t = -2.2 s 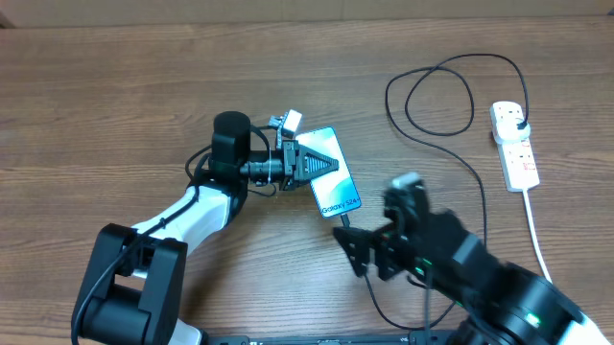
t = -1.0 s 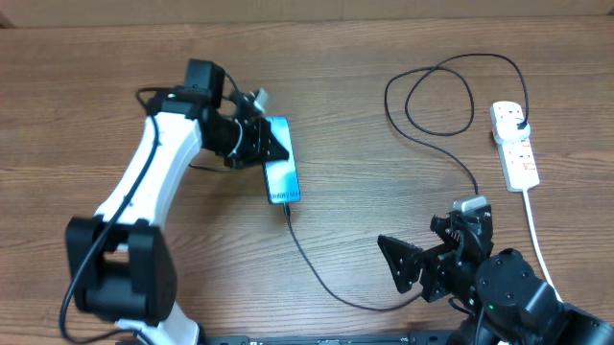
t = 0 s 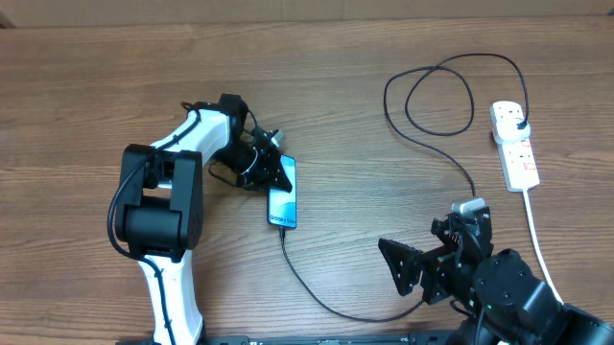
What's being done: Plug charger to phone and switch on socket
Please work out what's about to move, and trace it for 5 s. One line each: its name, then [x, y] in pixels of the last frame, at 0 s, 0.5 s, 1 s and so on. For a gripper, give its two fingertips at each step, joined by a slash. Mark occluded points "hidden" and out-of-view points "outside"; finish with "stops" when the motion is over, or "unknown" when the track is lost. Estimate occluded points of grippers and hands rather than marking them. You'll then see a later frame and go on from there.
robot's left gripper: [288, 189]/[291, 189] [282, 187]/[294, 184] [274, 181]/[302, 176] [272, 179]/[303, 174] [267, 178]/[299, 174] [256, 188]/[291, 184] [228, 148]/[273, 157] [188, 204]/[243, 215] [132, 250]/[196, 248] [128, 258]/[193, 255] [115, 269]/[180, 260]
robot's right gripper: [385, 241]/[433, 224] [384, 241]/[432, 224] [384, 240]/[432, 224] [384, 240]/[432, 224] [384, 240]/[432, 224] [387, 239]/[430, 224] [427, 221]/[427, 221] [480, 204]/[480, 204] [554, 153]/[554, 153] [531, 149]/[531, 149] [536, 140]/[536, 140]

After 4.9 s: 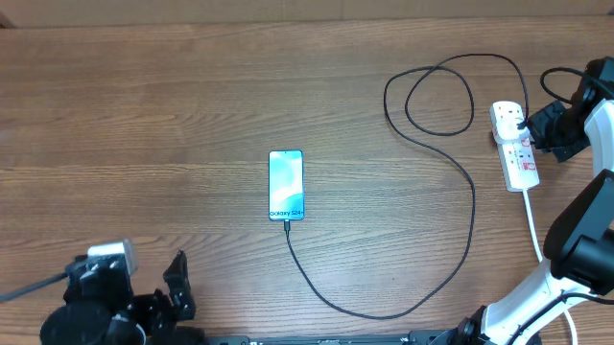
robot's left gripper: [118, 264]/[182, 255] [104, 293]/[171, 284] [108, 306]/[174, 297] [108, 306]/[174, 297] [108, 306]/[174, 297] [105, 315]/[171, 307] [98, 338]/[165, 325] [97, 339]/[164, 325] [86, 328]/[155, 315] [111, 233]/[171, 223] [148, 207]/[198, 197]
robot's right gripper: [536, 141]/[536, 141] [536, 139]/[536, 139] [532, 142]/[532, 142] [526, 144]/[526, 144] [524, 145]/[524, 146] [523, 138]/[523, 138] [583, 70]/[583, 70] outside outside outside outside

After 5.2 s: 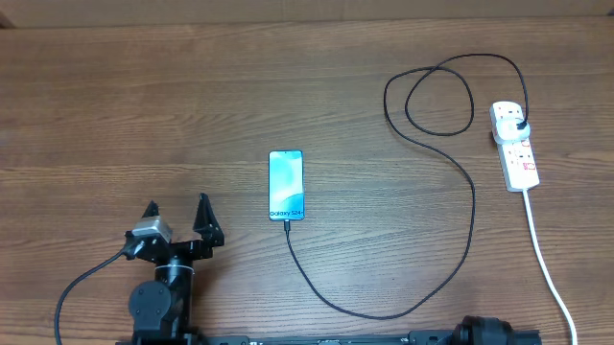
robot's right gripper: outside outside outside outside outside outside outside outside outside outside [612, 173]/outside

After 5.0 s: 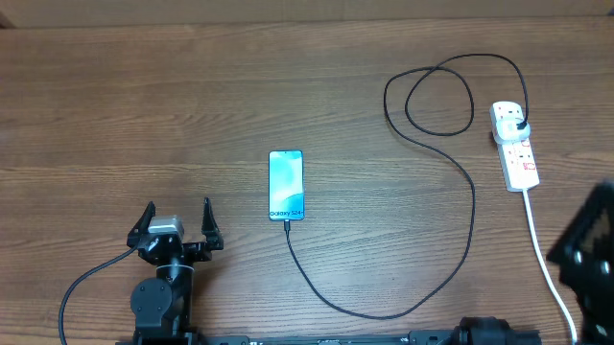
robot's right gripper: outside [562, 129]/[610, 135] [507, 125]/[550, 145] [481, 153]/[521, 174] [471, 165]/[511, 186] [468, 175]/[509, 189] [448, 189]/[488, 195] [445, 190]/[489, 192] stops

